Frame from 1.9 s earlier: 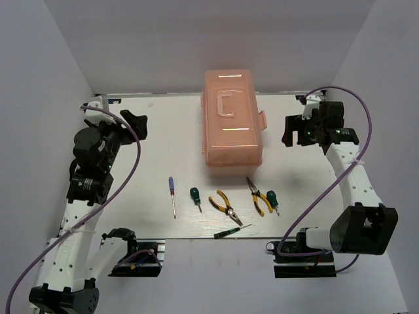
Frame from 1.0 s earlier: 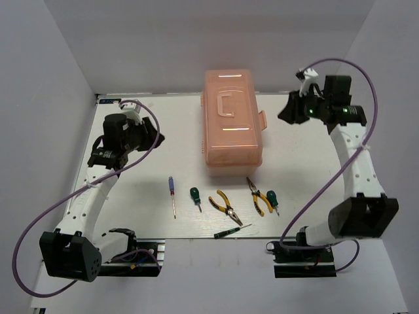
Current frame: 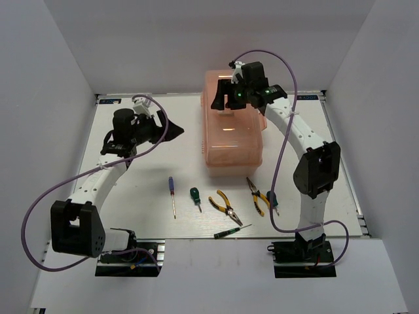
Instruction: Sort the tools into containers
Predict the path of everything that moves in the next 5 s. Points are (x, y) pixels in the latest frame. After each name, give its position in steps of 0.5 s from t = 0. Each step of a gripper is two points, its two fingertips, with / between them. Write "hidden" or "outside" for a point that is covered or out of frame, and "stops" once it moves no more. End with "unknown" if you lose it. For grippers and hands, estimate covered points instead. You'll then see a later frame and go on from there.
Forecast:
pink plastic toolbox: (232, 122) (232, 122) (231, 123) (229, 124) (228, 124) (228, 124) (228, 124) (228, 124) (228, 124) (228, 122) (218, 119)
robot's left gripper: (170, 132)/(183, 130) (173, 118)/(185, 118) (188, 97)/(197, 97) (203, 94)/(212, 92) (209, 98)/(218, 95) (215, 99)/(223, 95) (217, 102)/(223, 99) (219, 104)/(221, 102) (219, 103)/(222, 102) (218, 101)/(220, 100) (179, 93)/(181, 92)
robot's right gripper: (213, 107)/(226, 106) (211, 105)/(223, 106) (211, 103)/(220, 106) (209, 104)/(217, 107) (211, 102)/(217, 106) (211, 103)/(218, 107) (258, 99)/(271, 94) (261, 124)/(272, 125) (257, 120)/(265, 122) (258, 125)/(259, 126) (266, 126)/(267, 126)

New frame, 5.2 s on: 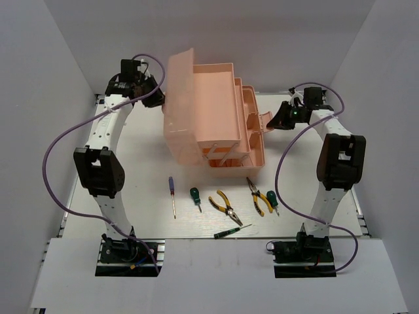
pink plastic toolbox: (213, 118) (209, 121) (204, 124) stops
blue-handled screwdriver: (172, 195) (172, 195) (167, 220) (163, 239) stops
stubby green screwdriver: (273, 201) (273, 201) (273, 201) (274, 200) (275, 194) (268, 169) (253, 143) (240, 130) stops
stubby green screwdriver: (196, 198) (196, 198) (196, 198) (196, 198) (196, 198) (196, 198) (196, 198) (196, 198) (196, 198) (198, 197) (208, 199)
robot's left gripper: (166, 102)/(167, 101) (142, 111)/(155, 104) (132, 110)/(132, 110) (148, 172)/(158, 171) (153, 195)/(163, 193) (157, 203)/(165, 202) (166, 202)/(177, 201) (185, 198)/(197, 200) (184, 195)/(201, 196) (192, 196)/(200, 196) (210, 197)/(216, 199)
robot's right gripper: (269, 126)/(269, 126) (270, 124)/(278, 127) (278, 153)/(283, 151) (273, 204)/(281, 199) (271, 194)/(275, 192) (269, 177)/(273, 173) (241, 140)/(246, 136) (243, 152)/(249, 147) (248, 180)/(253, 175) (250, 183)/(255, 178) (255, 186)/(260, 181)

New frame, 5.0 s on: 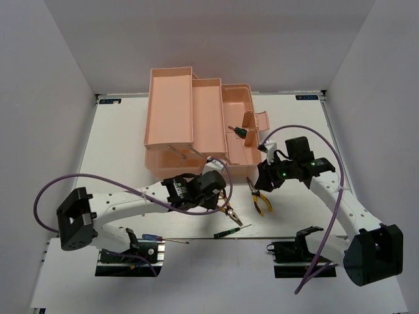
stubby green screwdriver: (208, 199) hidden hidden (234, 144) stops
yellow-handled pliers: (259, 198) (259, 198) (259, 198) (261, 198) (259, 184) (239, 141) (209, 132) (204, 130) stops
yellow-handled pliers: (225, 207) (225, 207) (225, 207) (225, 207) (225, 207) (225, 207) (225, 207) (226, 208) (231, 210) (226, 215) (224, 218)
robot's left gripper: (210, 197)/(217, 199) (248, 146)/(255, 149) (233, 133)/(248, 137) (205, 173)/(216, 177) (199, 204)/(213, 208) (203, 205)/(218, 208) (206, 204)/(221, 206) (206, 206)/(219, 204) (223, 200)/(225, 199) (216, 203)/(218, 203) (217, 206)/(220, 206)
robot's right gripper: (255, 186)/(260, 181) (263, 196)/(274, 187) (264, 202)/(273, 193) (264, 197)/(265, 197) (271, 191)/(271, 190) (241, 136)/(242, 135) (210, 122)/(216, 119) (230, 133)/(237, 130) (244, 146)/(252, 143) (253, 154)/(262, 152) (257, 157)/(265, 155)

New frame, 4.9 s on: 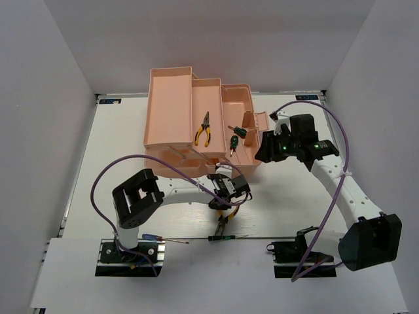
yellow-handled pliers: (225, 218) (224, 218) (237, 193) (240, 163) (222, 123) (208, 106) (205, 104) stops
thin black-green screwdriver: (226, 237) (225, 238) (223, 226) (224, 210) (230, 202) (236, 196) (240, 193) (241, 191) (224, 169) (199, 136) (169, 99)
robot's left gripper: (217, 205)/(219, 206) (218, 206)/(220, 206) (227, 184)/(229, 184) (226, 153)/(229, 153) (203, 94)/(205, 93) (196, 98)/(210, 96) (183, 121)/(184, 121) (161, 189)/(173, 189) (159, 215)/(170, 215) (158, 223)/(171, 224) (161, 218)/(175, 215)
robot's right gripper: (256, 156)/(264, 155) (259, 156)/(268, 155) (263, 162)/(271, 160) (264, 169)/(273, 167) (266, 173)/(274, 172) (260, 184)/(272, 178) (248, 208)/(253, 197) (238, 195)/(246, 186) (237, 193)/(237, 193) (212, 159)/(213, 158) (165, 91)/(166, 90)

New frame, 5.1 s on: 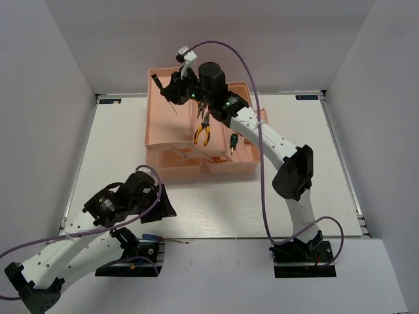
blue-handled screwdriver: (163, 239) (163, 239) (163, 239) (163, 239) (162, 239) (161, 239) (161, 238) (158, 229) (175, 210) (179, 166) (162, 98)
thin black-green screwdriver: (163, 92) (155, 124) stops
robot's left gripper: (162, 217)/(175, 214) (162, 192)/(162, 192) (128, 164)/(143, 158) (120, 158)/(136, 152) (119, 158)/(136, 152) (118, 159)/(134, 153) (118, 160)/(134, 154) (119, 161)/(135, 154) (122, 161)/(138, 154) (118, 158)/(132, 147) (126, 180)/(141, 168)
robot's right gripper: (161, 92)/(164, 90) (179, 121)/(179, 121) (199, 202)/(199, 196) (184, 237)/(183, 226) (166, 239)/(166, 228) (162, 243)/(163, 233) (159, 239)/(160, 233) (157, 229)/(157, 229) (182, 206)/(182, 206) (183, 170)/(183, 170) (160, 97)/(160, 97)

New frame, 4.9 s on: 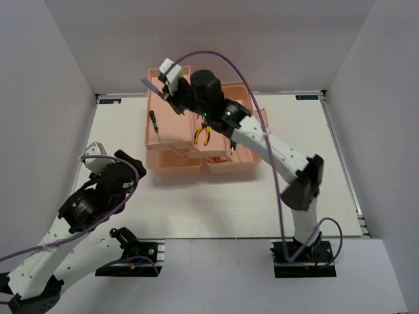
pink plastic toolbox: (202, 122) (202, 122) (202, 122) (202, 122) (202, 122) (204, 126) (206, 127) (206, 126) (207, 123) (209, 121) (215, 120)
blue-handled screwdriver: (160, 95) (168, 109) (172, 114) (172, 114) (172, 114) (176, 115) (192, 116) (201, 116) (206, 115) (211, 115) (218, 115)
stubby green screwdriver: (234, 143) (234, 143) hidden (234, 143) (234, 143) (237, 143) (243, 140) (245, 139) hidden hidden hidden
yellow-handled pliers: (203, 103) (203, 103) (203, 103) (203, 103) (203, 103) (203, 104) (211, 106) (216, 106) hidden hidden hidden
thin black-green screwdriver: (155, 124) (155, 124) (155, 124) (155, 124) (155, 124) (160, 127) (179, 128) (190, 127) (189, 127) (191, 126) hidden
robot's left gripper: (123, 173)/(139, 161) (132, 189)/(146, 176) (132, 194)/(146, 181) (131, 195)/(145, 182) (137, 186)/(139, 183) (134, 168)/(140, 157) (141, 174)/(150, 162) (129, 166)/(138, 153) (142, 166)/(150, 155) (154, 153)/(161, 143) (157, 128)/(165, 119)
robot's right gripper: (162, 97)/(162, 97) (167, 113)/(173, 106) (185, 161)/(185, 159) (177, 177)/(176, 164) (167, 173)/(166, 168) (172, 171)/(172, 171) (181, 164)/(181, 164) (184, 163)/(184, 163) (188, 160)/(188, 160) (191, 161)/(194, 147) (263, 110)/(263, 110)

